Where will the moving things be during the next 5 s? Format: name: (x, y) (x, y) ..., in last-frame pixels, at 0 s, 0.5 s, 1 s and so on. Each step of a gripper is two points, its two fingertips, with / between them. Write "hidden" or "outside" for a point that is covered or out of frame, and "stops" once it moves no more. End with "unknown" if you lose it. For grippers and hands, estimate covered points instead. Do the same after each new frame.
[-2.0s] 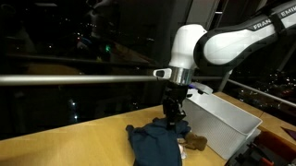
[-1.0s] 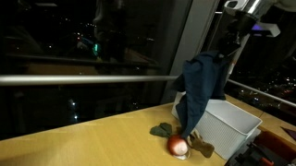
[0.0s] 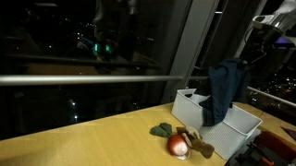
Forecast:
dark blue cloth: (224, 89) (225, 89) (226, 90) (230, 75) (225, 77) (219, 86) (214, 96) (210, 108) (208, 112) stops
gripper: (238, 68)/(238, 68) (239, 83)/(240, 84) (240, 69)/(240, 70) (244, 53)/(245, 53) (239, 57)/(240, 57) (232, 67)/(232, 68) (223, 76)/(224, 77) (221, 76)/(227, 78) (208, 79)/(218, 84) (198, 95)/(209, 104) (195, 103)/(207, 113)

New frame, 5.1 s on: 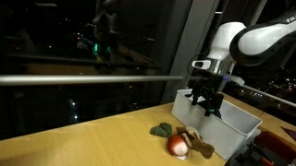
brown plush animal: (196, 142) (196, 142) (198, 150) (196, 149) (195, 147) (194, 147) (194, 147) (194, 147) (194, 147) (194, 147) (193, 142)
gripper: (194, 105)/(206, 115) (189, 121)/(202, 136) (194, 140)/(206, 157) (195, 141)/(202, 153) (201, 138)/(202, 139) (205, 132)/(206, 133) (197, 122)/(203, 130) (189, 117)/(199, 131) (182, 121)/(192, 135) (183, 130)/(192, 143) (184, 129)/(189, 136)

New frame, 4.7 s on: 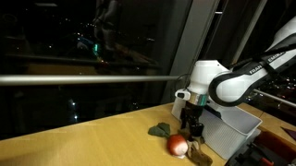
brown plush animal: (194, 147) (192, 138) (194, 128) (204, 99) (225, 76) (228, 102) (222, 125) stops
red plush radish with green leaves: (170, 140) (167, 137) (166, 136) stops
gripper: (183, 129)/(191, 140) (186, 128)/(188, 132) (190, 122)/(190, 123) (197, 92)/(197, 93) (224, 63)/(225, 63) (234, 69)/(237, 73) (224, 67)/(234, 76) (200, 89)/(211, 101) (179, 116)/(188, 131) (167, 127)/(175, 142) (169, 133)/(174, 143)

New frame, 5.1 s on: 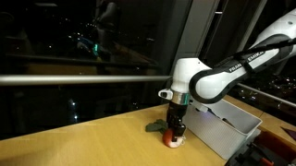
red plush radish with green leaves: (166, 133) (176, 118) (198, 95) (219, 84) (221, 87) (209, 110) (212, 117) stops
gripper: (170, 133)/(174, 141) (177, 118)/(178, 120) (201, 91)/(202, 93) (225, 81)/(227, 83) (226, 82)/(228, 84) (220, 79)/(225, 85) (215, 79)/(221, 87) (213, 86)/(220, 93) stops

